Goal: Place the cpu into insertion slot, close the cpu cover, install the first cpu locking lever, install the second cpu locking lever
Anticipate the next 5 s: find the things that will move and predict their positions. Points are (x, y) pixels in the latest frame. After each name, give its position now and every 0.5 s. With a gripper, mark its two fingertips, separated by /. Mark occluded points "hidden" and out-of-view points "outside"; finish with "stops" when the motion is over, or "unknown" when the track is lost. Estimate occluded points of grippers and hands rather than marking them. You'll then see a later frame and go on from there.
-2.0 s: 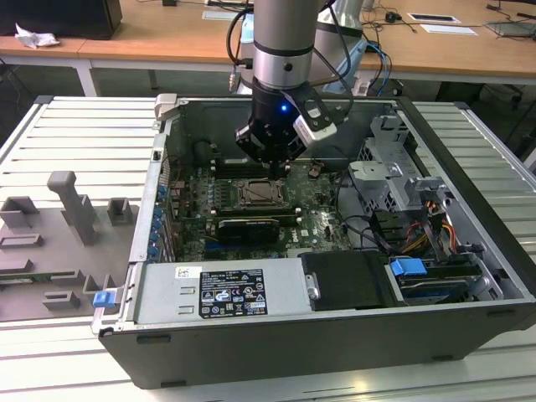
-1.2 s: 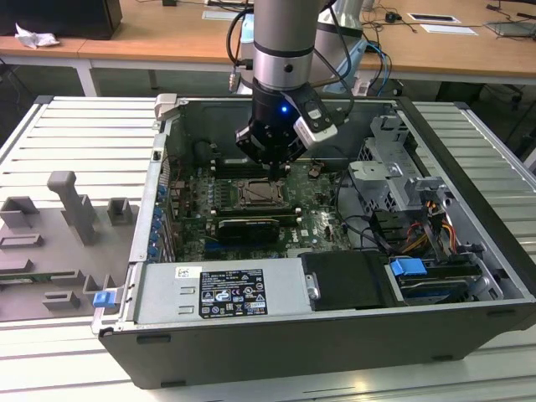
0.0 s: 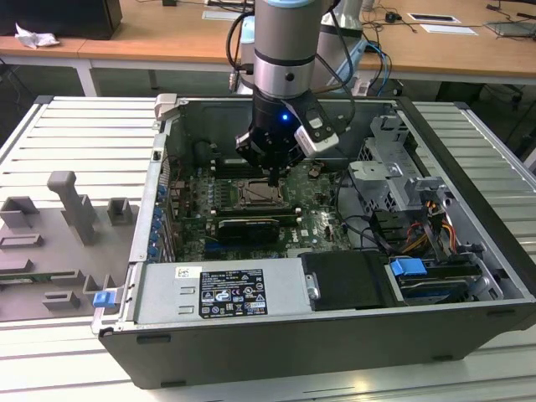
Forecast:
gripper: (273, 184)/(273, 184) (269, 192)/(269, 192) (262, 199)/(262, 199) (251, 202)/(250, 202) (249, 208)/(249, 208) (245, 207)/(245, 207) (241, 207)/(241, 207) stops

